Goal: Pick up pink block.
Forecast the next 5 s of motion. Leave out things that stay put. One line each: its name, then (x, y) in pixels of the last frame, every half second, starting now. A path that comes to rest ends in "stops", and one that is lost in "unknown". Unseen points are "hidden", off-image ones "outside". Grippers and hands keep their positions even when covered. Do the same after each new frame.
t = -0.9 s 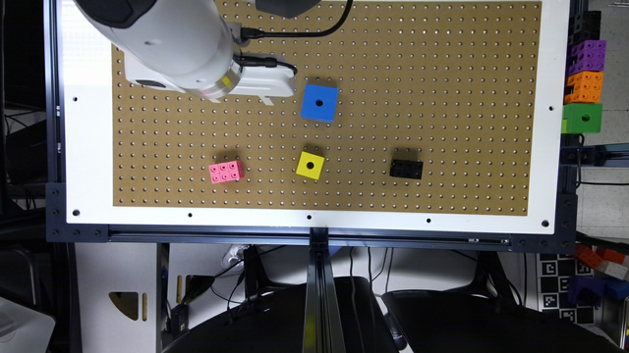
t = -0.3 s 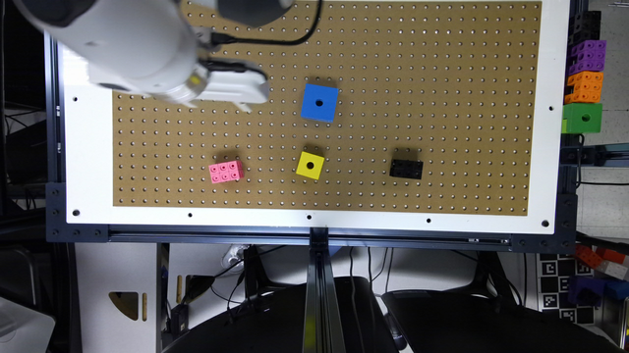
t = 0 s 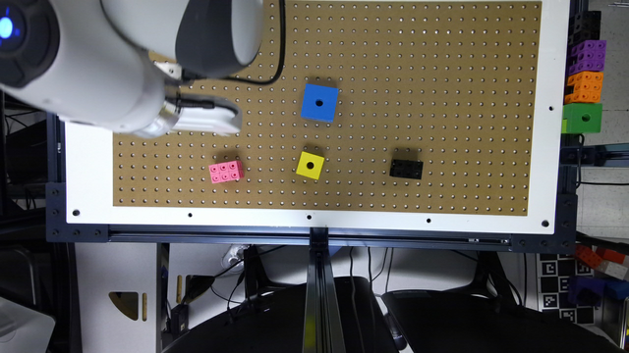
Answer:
gripper: (196, 129) (184, 144) (189, 155) (199, 163) (210, 163) (219, 167) (226, 178) (229, 177) (228, 177) (224, 177) (211, 176)

